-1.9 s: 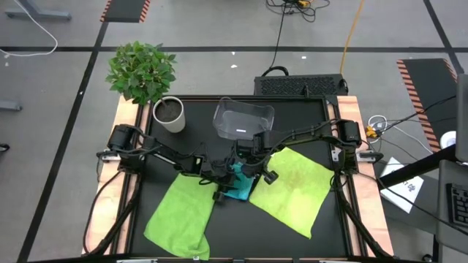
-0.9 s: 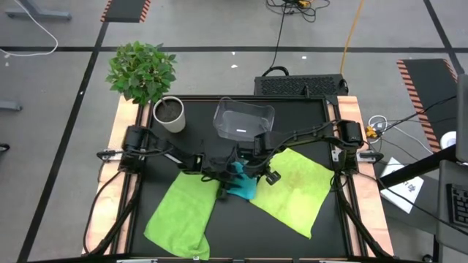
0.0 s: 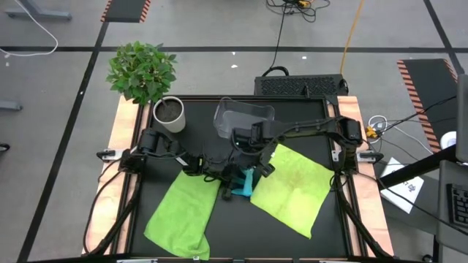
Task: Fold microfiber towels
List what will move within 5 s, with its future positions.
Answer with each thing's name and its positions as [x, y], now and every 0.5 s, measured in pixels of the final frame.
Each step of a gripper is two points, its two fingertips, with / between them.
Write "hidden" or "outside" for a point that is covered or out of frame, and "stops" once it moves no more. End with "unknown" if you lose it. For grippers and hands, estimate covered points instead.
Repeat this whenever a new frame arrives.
left gripper: [246, 178]/[244, 187] [244, 177]/[243, 186] [241, 175]/[240, 184] [236, 175]/[235, 183] [236, 176]/[235, 185] [236, 176]/[234, 185] [234, 176]/[232, 184] [230, 178]/[228, 183] [226, 178]/[225, 182] [222, 175]/[221, 181] [214, 182]/[213, 188]
right gripper: [248, 169]/[252, 169] [247, 169]/[251, 170] [246, 169]/[250, 170] [246, 169]/[249, 169] [242, 169]/[246, 170] [237, 171]/[242, 172] [235, 172]/[239, 172] [232, 171]/[237, 172] [229, 168]/[235, 169] [227, 159]/[235, 160] [233, 165]/[242, 167]

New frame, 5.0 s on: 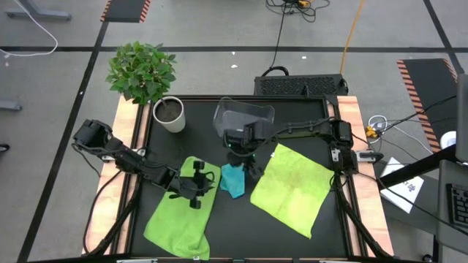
left gripper: [214, 182]/[213, 188] [221, 180]/[220, 185] [225, 179]/[224, 183] [225, 178]/[223, 183] [224, 178]/[223, 183] [224, 178]/[223, 183] [226, 180]/[224, 184] [231, 183]/[230, 186] [232, 185]/[230, 188] [230, 183]/[228, 188] [227, 185]/[225, 191]
right gripper: [233, 165]/[242, 167] [235, 174]/[243, 177] [235, 180]/[241, 184] [232, 182]/[237, 187] [230, 184]/[233, 191] [228, 183]/[231, 190] [227, 183]/[229, 189] [228, 184]/[231, 189] [235, 188]/[237, 195] [235, 188]/[237, 195] [241, 171]/[243, 178]

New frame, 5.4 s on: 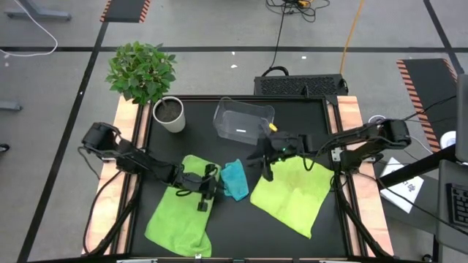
blue microfiber towel: [235, 180] [235, 180] [236, 178] [236, 177] [237, 176] [237, 174] [241, 174] [243, 174] [244, 175] [241, 159] [239, 142]
left gripper: [224, 186]/[223, 194] [227, 174]/[225, 180] [229, 173]/[227, 180] [230, 173]/[229, 179] [231, 172]/[229, 178] [231, 171]/[230, 177] [237, 172]/[235, 177] [238, 171]/[237, 177] [238, 171]/[237, 177] [234, 175]/[232, 182] [229, 178]/[227, 186]
right gripper: [246, 158]/[248, 165] [246, 156]/[247, 163] [244, 164]/[248, 169] [243, 170]/[248, 175] [242, 170]/[247, 175] [241, 170]/[247, 175] [241, 172]/[249, 176] [242, 172]/[252, 178] [242, 173]/[247, 175] [242, 157]/[247, 159] [243, 141]/[246, 143]

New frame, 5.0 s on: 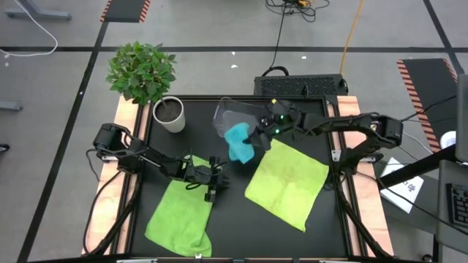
blue microfiber towel: [239, 142] [245, 120] [253, 102] [244, 108] [240, 117] [246, 118] stops
clear plastic container: [244, 121] [244, 121] [244, 121] [244, 121] [245, 120] [252, 113] stops
left gripper: [229, 178]/[227, 186] [228, 177]/[227, 185] [227, 175]/[226, 183] stops
right gripper: [243, 141]/[246, 143] [250, 117]/[253, 119] [257, 96]/[260, 99] [246, 101]/[249, 103] [242, 111]/[245, 113] [246, 113]/[249, 115] [247, 112]/[250, 114] [248, 110]/[252, 112] [246, 110]/[253, 112] [245, 103]/[253, 105] [246, 104]/[255, 107]

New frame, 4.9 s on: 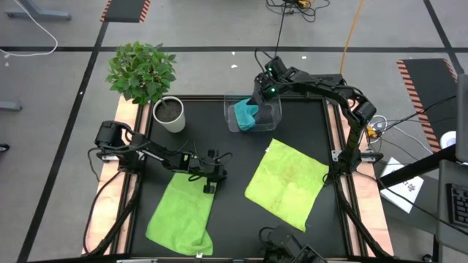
left gripper: [227, 172]/[225, 180] [227, 172]/[226, 180] [227, 172]/[226, 180] [227, 171]/[226, 179] [229, 169]/[227, 178] [230, 172]/[229, 181] [232, 181]/[229, 190] [233, 193]/[228, 202] [245, 192]/[238, 202] [244, 193]/[239, 199] [245, 193]/[241, 198]
right gripper: [246, 103]/[255, 105] [246, 109]/[254, 112] [252, 131]/[256, 138] [260, 160]/[262, 167] [266, 178]/[268, 186] [268, 187]/[269, 195] [268, 188]/[269, 197] [268, 186]/[269, 194] [273, 185]/[273, 194] [270, 186]/[271, 195] [265, 183]/[265, 190]

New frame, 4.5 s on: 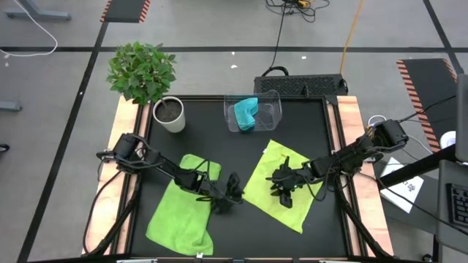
yellow microfiber towel: [284, 185] [284, 184] [284, 182] [284, 182] [284, 182] [281, 181] [272, 182] [263, 184] [256, 185] stops
left gripper: [244, 193]/[239, 199] [245, 193]/[241, 198] [246, 192]/[243, 197] [247, 195]/[244, 199] [249, 196]/[247, 199] [247, 194]/[246, 197] [244, 188]/[242, 191] [240, 180]/[238, 183] [240, 172]/[238, 174] [247, 175]/[244, 178] [250, 173]/[245, 177]
right gripper: [270, 186]/[271, 195] [265, 183]/[265, 190] [259, 179]/[260, 186] [260, 175]/[260, 182] [261, 175]/[261, 182] [262, 177]/[263, 183] [264, 180]/[265, 187] [265, 184]/[265, 191] [257, 191]/[259, 197] [254, 191]/[255, 197] [255, 191]/[254, 197]

